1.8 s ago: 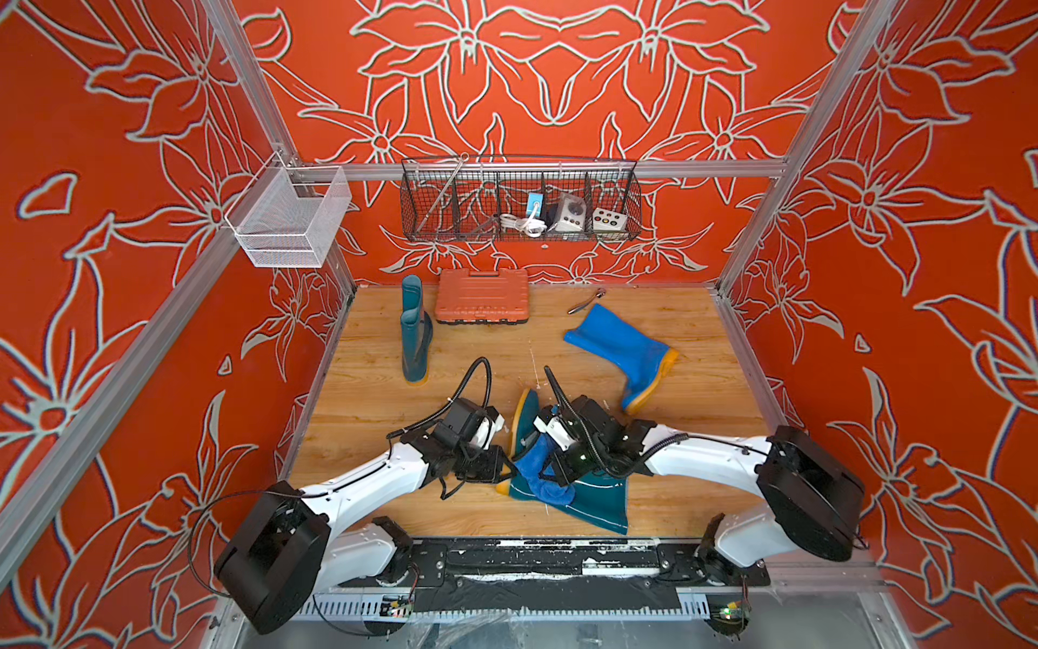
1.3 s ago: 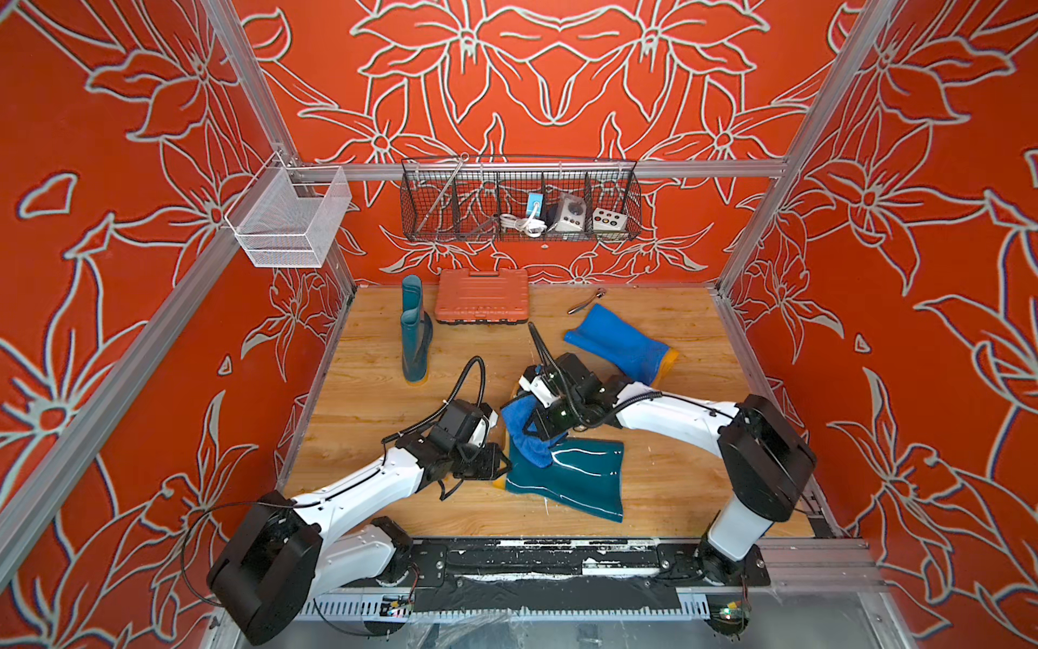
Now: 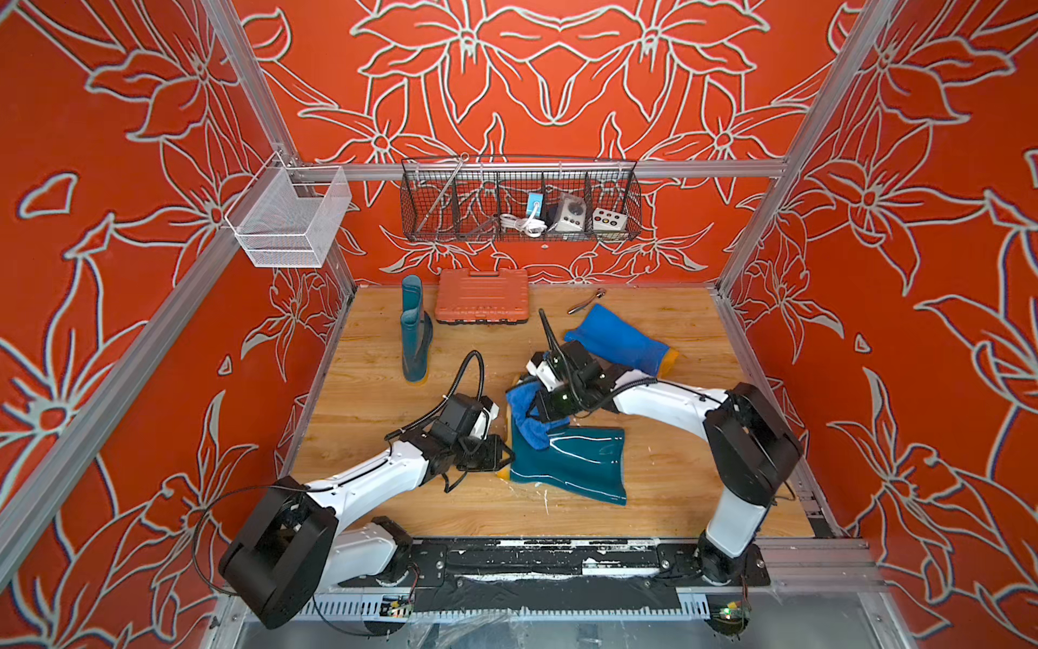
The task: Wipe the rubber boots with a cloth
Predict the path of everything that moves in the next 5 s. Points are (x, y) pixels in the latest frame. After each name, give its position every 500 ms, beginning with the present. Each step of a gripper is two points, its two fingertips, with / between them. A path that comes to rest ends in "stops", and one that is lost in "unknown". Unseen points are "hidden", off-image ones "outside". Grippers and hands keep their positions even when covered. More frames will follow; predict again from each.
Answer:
teal rubber boot with yellow sole: (564, 449) (564, 444) (563, 443) (545, 430) (537, 428) (536, 428) (530, 423) (528, 421) (521, 415) (544, 392) (544, 400)
blue cloth: (532, 414) (527, 410) (522, 428) (500, 419) (546, 398) (604, 400) (638, 416) (643, 419) (639, 424) stops
robot's left gripper: (505, 460)/(513, 459) (505, 461)/(512, 460) (503, 462)/(510, 461) (487, 453)/(495, 451) (485, 452)/(492, 449) (468, 438)/(486, 436) (549, 463)/(564, 483) (562, 468)/(572, 493) (580, 461)/(580, 462) (574, 387)/(574, 388) (536, 360)/(537, 361)
robot's right gripper: (527, 414)/(529, 413) (516, 417)/(518, 416) (514, 426)/(516, 425) (487, 417)/(489, 416) (542, 426)/(544, 425) (603, 395)/(606, 395) (644, 416)/(647, 417) (642, 419)/(645, 420) (638, 426)/(641, 427) stops

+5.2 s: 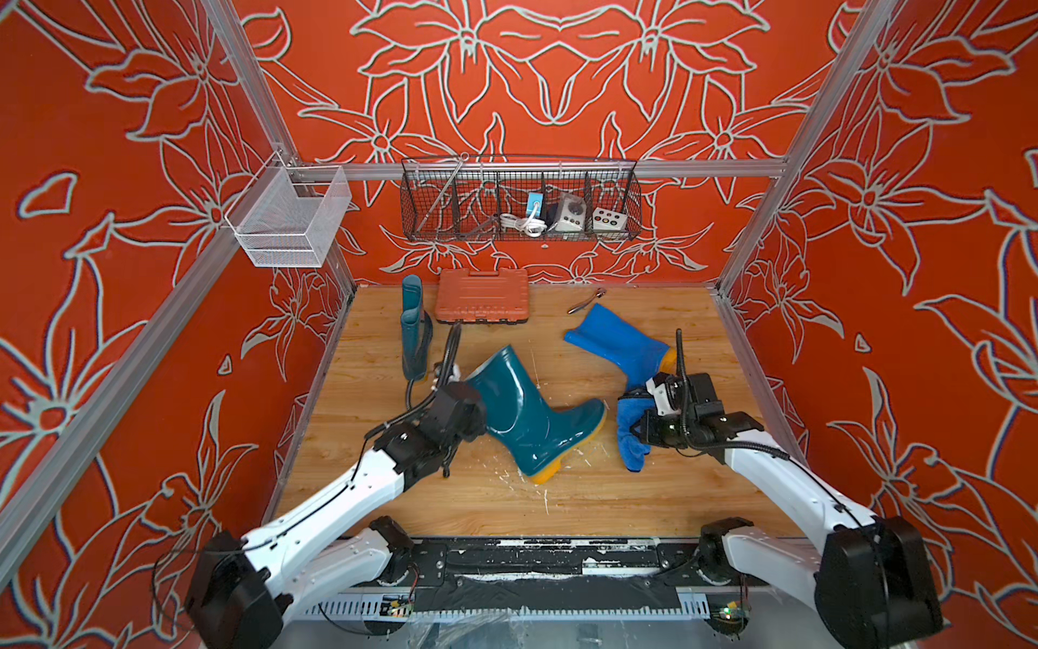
teal rubber boot with yellow sole: (532, 415) (511, 436) (515, 439) (522, 446) (529, 445) (533, 441) (536, 437) stops
blue cloth: (634, 432) (602, 441) (581, 413) (584, 409) (593, 421) (584, 426) (562, 424) (540, 422) (520, 430) (499, 437) (495, 429)
robot's left gripper: (471, 406)/(472, 406) (433, 429)/(460, 416) (513, 460)/(532, 458) (480, 439)/(502, 430) (471, 475)/(483, 466) (481, 429)/(493, 422) (469, 479)/(483, 466) (485, 472)/(487, 470) (489, 464)/(490, 464) stops
robot's right gripper: (631, 430)/(634, 430) (599, 442)/(602, 442) (568, 420)/(570, 419) (580, 404)/(583, 404) (589, 428)/(592, 428) (595, 418)/(597, 418) (511, 427)/(514, 425) (533, 429)/(535, 428) (510, 438)/(513, 436) (513, 426)/(516, 425) (539, 422)/(542, 421)

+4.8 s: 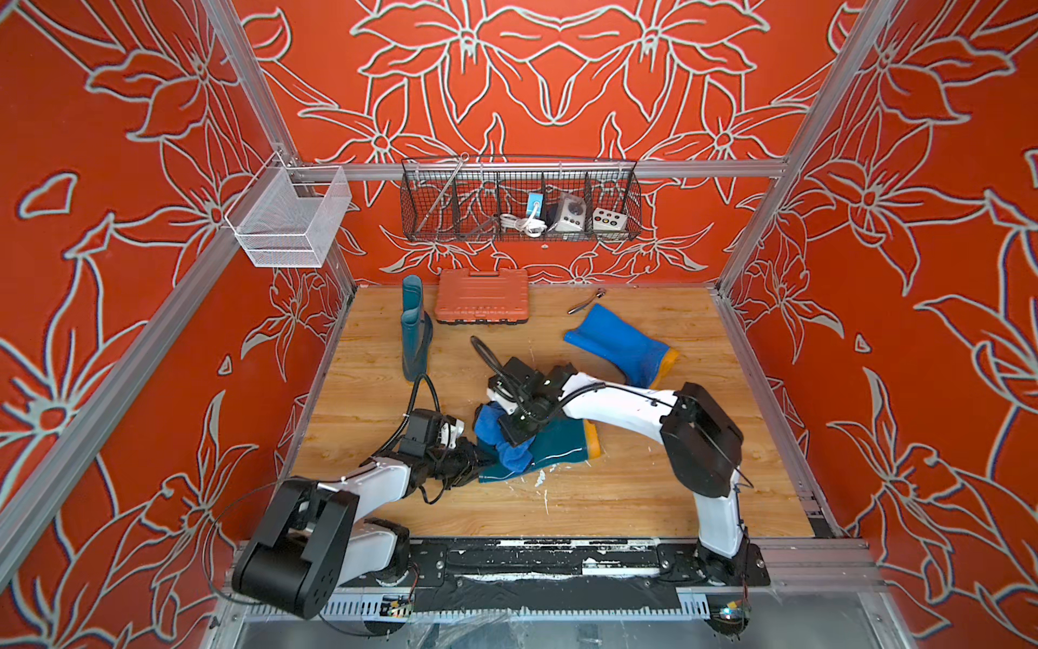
blue cloth: (501, 438) (487, 415) (540, 394) (490, 432) (492, 436) (486, 448) (489, 451) (525, 438) (543, 437) (523, 462) (544, 455)
robot's left gripper: (489, 468)/(494, 462) (489, 459)/(489, 458) (483, 469)/(484, 469) (483, 466)/(484, 466) (483, 470)/(483, 470) (483, 471)/(483, 471) (484, 473)/(484, 472) (485, 469)/(486, 468) (490, 456)/(490, 456) (494, 449)/(494, 449) (494, 438)/(495, 438)
robot's right gripper: (508, 437)/(511, 435) (488, 417)/(490, 416) (543, 399)/(546, 398) (498, 428)/(501, 427) (475, 432)/(477, 430) (530, 415)/(533, 414) (543, 428)/(546, 427) (515, 453)/(518, 452) (514, 454)/(517, 452) (529, 461)/(532, 459) (571, 445)/(574, 443)

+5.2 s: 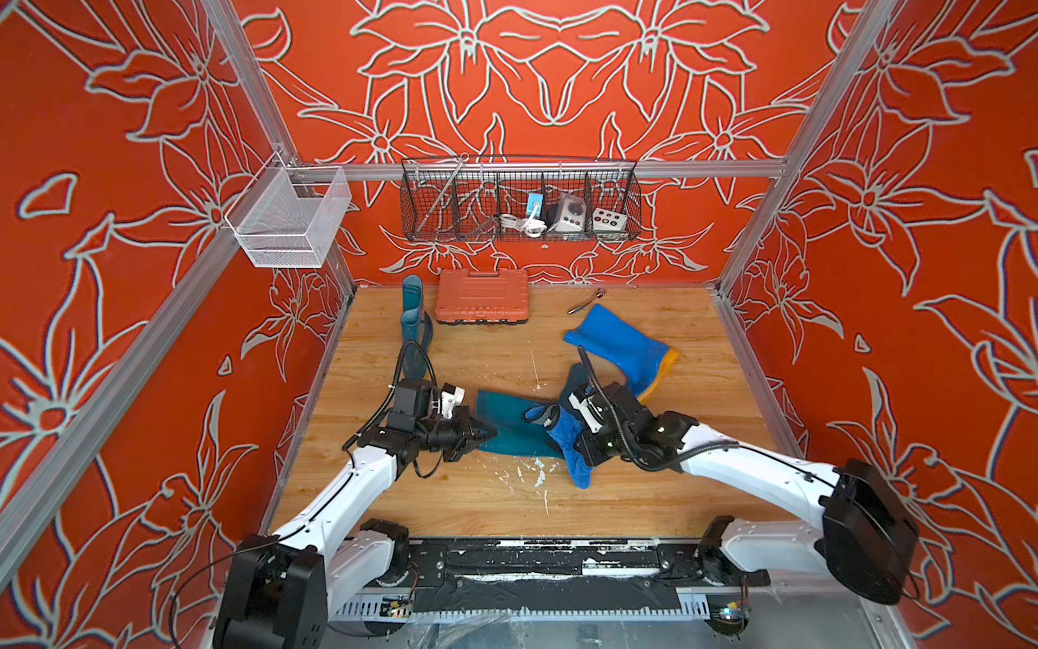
blue cloth: (564, 441) (571, 398) (563, 400) (549, 418) (549, 424) (559, 421) (569, 419) (549, 454) (530, 455) (550, 449) (522, 422)
robot's right gripper: (572, 447)/(575, 445) (575, 398)/(578, 397) (552, 438)/(555, 436) (559, 386)/(561, 385) (550, 386)/(553, 385) (553, 452)/(555, 450) (571, 425)/(573, 424) (567, 438)/(570, 436) (525, 471)/(527, 468) (539, 456)/(541, 453) (515, 408)/(517, 405)

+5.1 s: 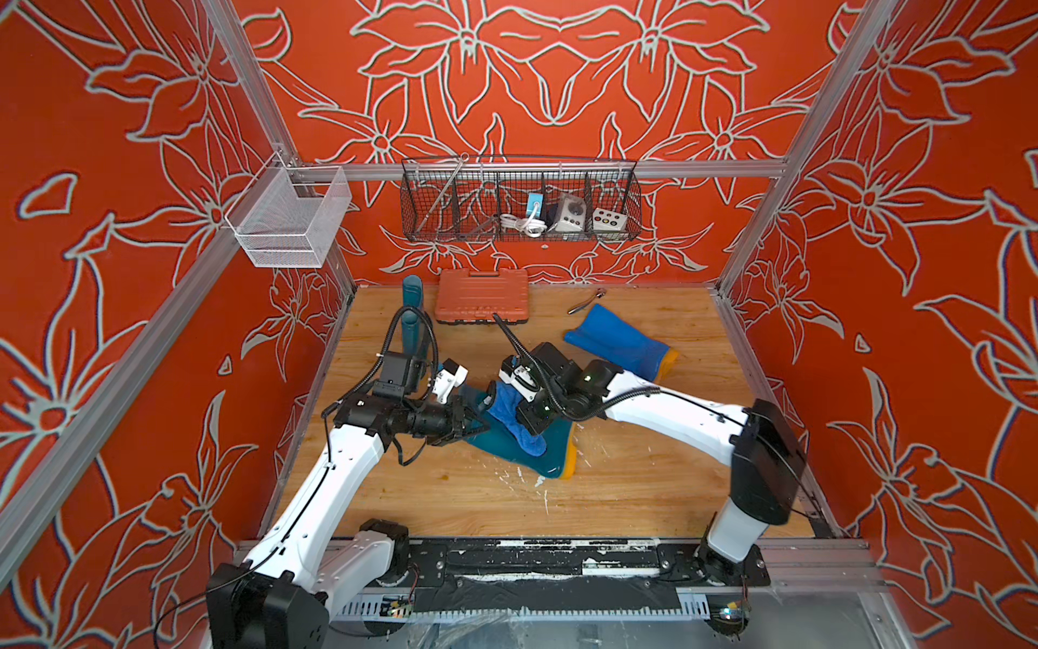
teal rubber boot with yellow sole: (522, 432) (493, 417) (448, 461) (495, 442) (464, 444) (453, 443) (475, 443) (524, 441) (534, 444) (535, 445) (538, 452)
blue cloth: (516, 417) (582, 370) (597, 398) (635, 392) (628, 393) (631, 409) (627, 412) (631, 414) (539, 447) (586, 439) (515, 429)
robot's left gripper: (488, 426)/(489, 426) (469, 410)/(470, 409) (505, 423)/(506, 423) (541, 396)/(572, 410) (557, 378)/(587, 391) (458, 340)/(502, 341) (405, 449)/(440, 440) (536, 409)/(568, 412) (472, 464)/(502, 458) (480, 473)/(498, 470) (482, 474)/(493, 473)
robot's right gripper: (519, 417)/(521, 415) (580, 371)/(583, 370) (600, 397)/(603, 397) (637, 398)/(640, 398) (632, 392)/(635, 392) (634, 409)/(637, 409) (624, 412)/(627, 412) (634, 415)/(637, 415) (527, 445)/(530, 444) (593, 440)/(595, 440) (508, 429)/(510, 428)

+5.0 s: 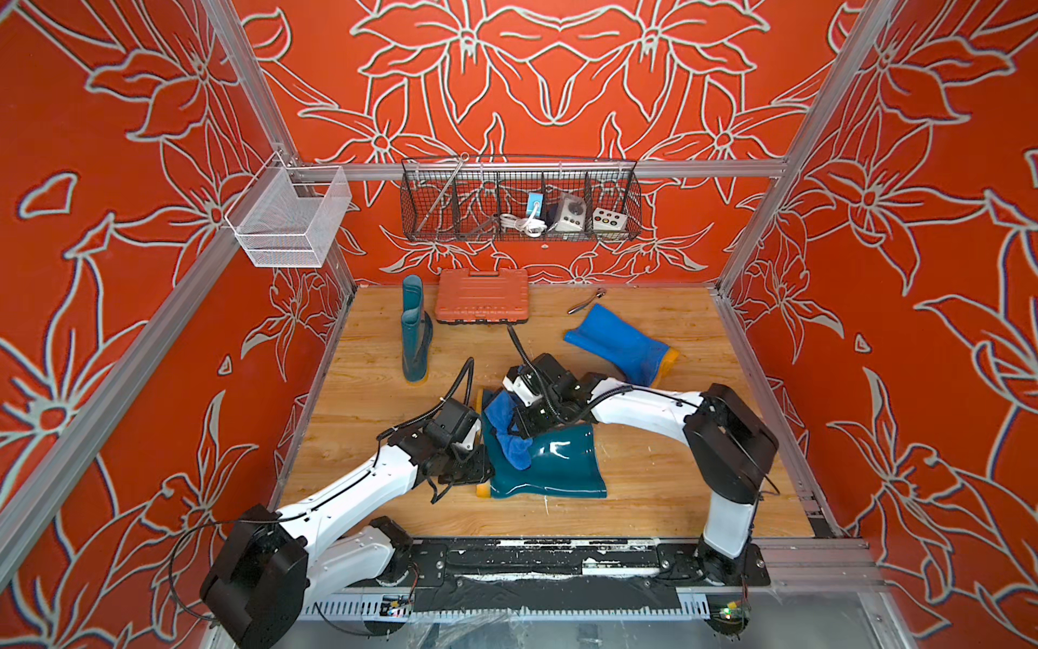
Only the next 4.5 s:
blue cloth: (509, 428) (587, 427) (605, 441) (625, 429) (654, 348) (621, 365) (558, 431) (538, 431) (526, 398) (546, 370)
robot's left gripper: (482, 474)/(493, 473) (486, 472)/(496, 470) (491, 459)/(499, 453) (487, 461)/(496, 457) (485, 462)/(494, 460) (491, 460)/(499, 458) (489, 464)/(498, 462) (489, 462)/(498, 459) (494, 459)/(503, 457) (489, 450)/(498, 448)
robot's right gripper: (508, 432)/(510, 431) (582, 428)/(584, 427) (538, 474)/(541, 472) (588, 434)/(591, 432) (583, 356)/(587, 356) (544, 368)/(547, 368) (526, 458)/(528, 457) (495, 445)/(497, 445) (521, 375)/(523, 376) (546, 376)/(549, 376)

